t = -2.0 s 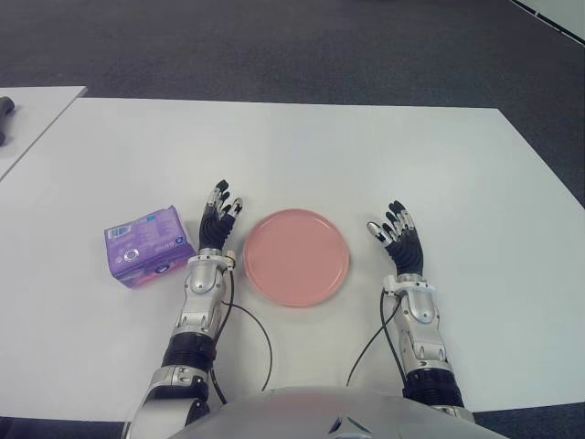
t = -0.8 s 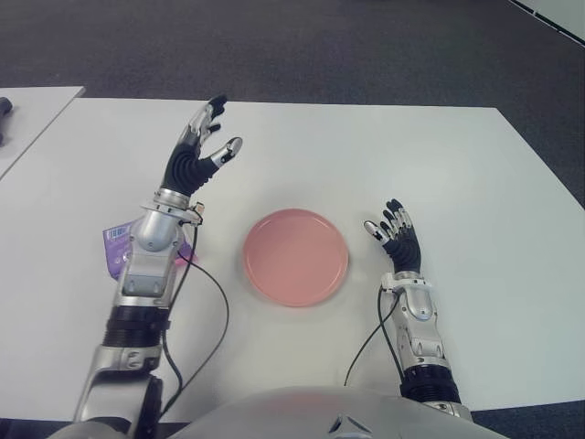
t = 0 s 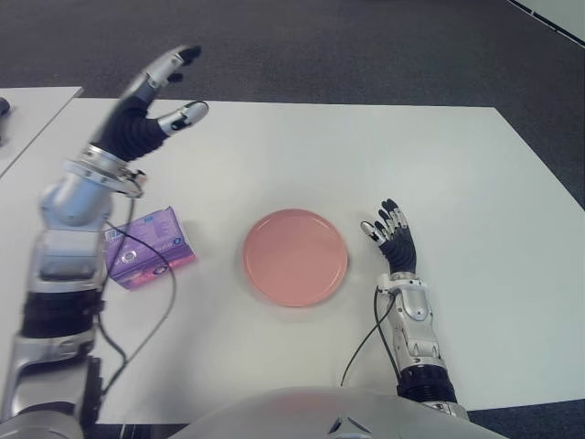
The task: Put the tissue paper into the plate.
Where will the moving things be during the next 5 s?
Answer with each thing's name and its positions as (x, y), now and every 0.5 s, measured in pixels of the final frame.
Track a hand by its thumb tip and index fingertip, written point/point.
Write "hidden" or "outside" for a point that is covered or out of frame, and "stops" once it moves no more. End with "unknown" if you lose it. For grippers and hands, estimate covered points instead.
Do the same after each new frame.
left robot hand: (206, 106)/(199, 49) (175, 136)/(174, 75) (161, 201)/(165, 152) (141, 256)/(144, 213) (145, 274)/(149, 232) (151, 273)/(156, 229) (167, 260)/(167, 212) (177, 245)/(174, 196) (183, 239)/(177, 188) (181, 243)/(178, 193) (176, 253)/(178, 204)

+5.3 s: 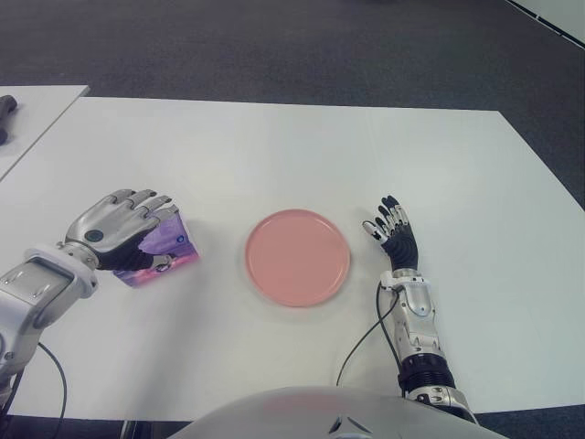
purple tissue pack: (150, 247) (150, 247) (150, 246) (151, 244) (152, 240) (153, 234) (154, 229) (154, 225) (150, 220) stops
left robot hand: (174, 259)/(178, 210) (175, 265)/(178, 220) (176, 266)/(178, 223) (177, 264)/(177, 222) (176, 260)/(178, 217) (173, 256)/(179, 211) (173, 252)/(180, 205) (175, 249)/(180, 202) (176, 239)/(179, 202) (178, 233)/(181, 202) (180, 232)/(183, 201)

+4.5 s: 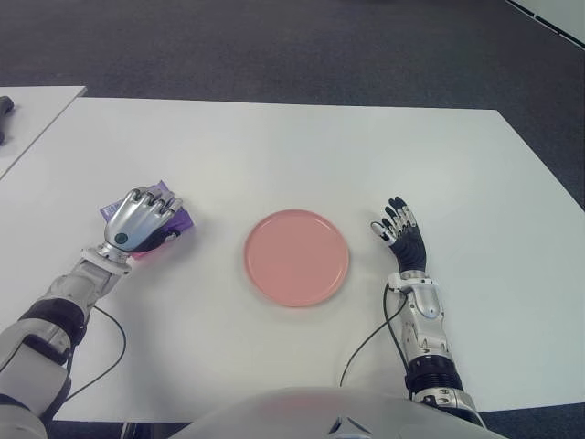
purple tissue pack: (147, 219) (148, 217) (149, 216) (159, 213) (165, 211) stops
left robot hand: (178, 233)/(181, 202) (180, 232)/(183, 201) (181, 230)/(184, 199) (186, 215)/(193, 182) (198, 189)/(208, 156) (224, 164)/(236, 129) (234, 160)/(250, 123) (243, 162)/(258, 115) (237, 179)/(236, 116) (190, 201)/(160, 162) (163, 223)/(123, 194)

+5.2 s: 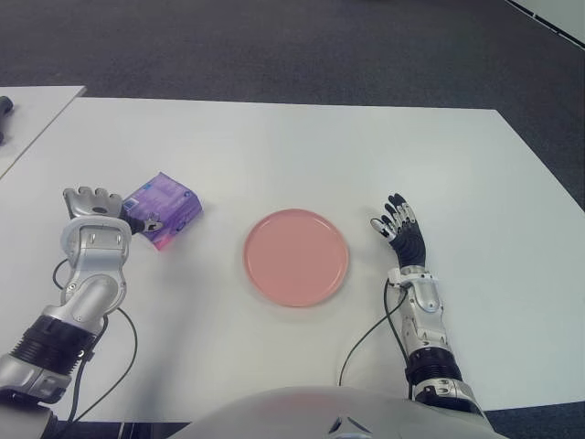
left robot hand: (161, 225)/(119, 198) (154, 227)/(107, 203) (153, 225)/(106, 197) (154, 216)/(106, 184) (157, 199)/(104, 159) (162, 189)/(106, 143) (172, 198)/(125, 152) (181, 210)/(142, 167) (186, 222)/(153, 183) (189, 224)/(159, 187) (188, 224)/(159, 188)

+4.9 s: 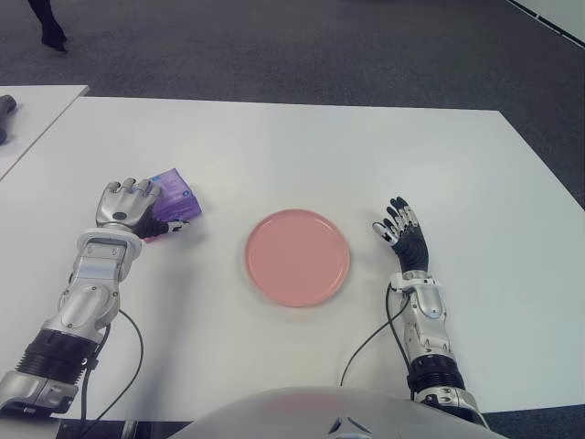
purple tissue pack: (158, 205) (159, 204) (160, 202) (161, 199) (160, 198) (160, 198) (161, 197) (158, 199) (158, 200) (158, 200) (158, 193)
left robot hand: (188, 224)/(159, 188) (188, 222)/(161, 186) (181, 220)/(158, 180) (179, 222)/(162, 178) (178, 222)/(163, 177) (178, 222)/(163, 177) (175, 222)/(166, 175) (171, 222)/(166, 183) (171, 220)/(166, 184) (173, 219)/(167, 184) (174, 212)/(167, 177)

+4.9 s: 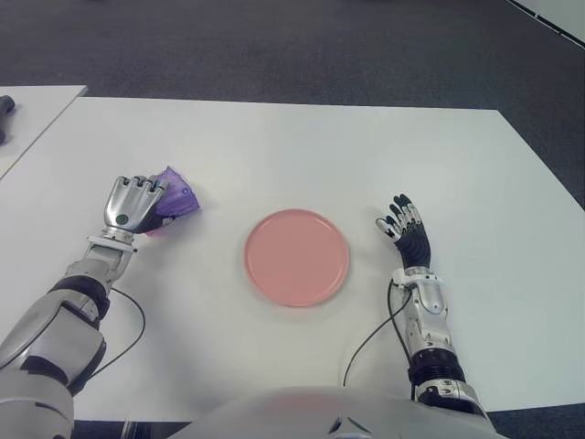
purple tissue pack: (158, 199) (156, 168) (169, 126) (219, 127) (247, 155) (267, 187) (287, 219) (290, 220) (292, 228) (298, 241) (295, 262)
left robot hand: (174, 218)/(168, 184) (174, 189)/(164, 150) (190, 151)/(171, 102) (237, 156)/(219, 99) (259, 182)/(251, 130) (272, 211)/(277, 166) (286, 240)/(303, 203) (288, 243)/(305, 209) (292, 250)/(308, 211) (303, 257)/(314, 211) (306, 258)/(319, 214)

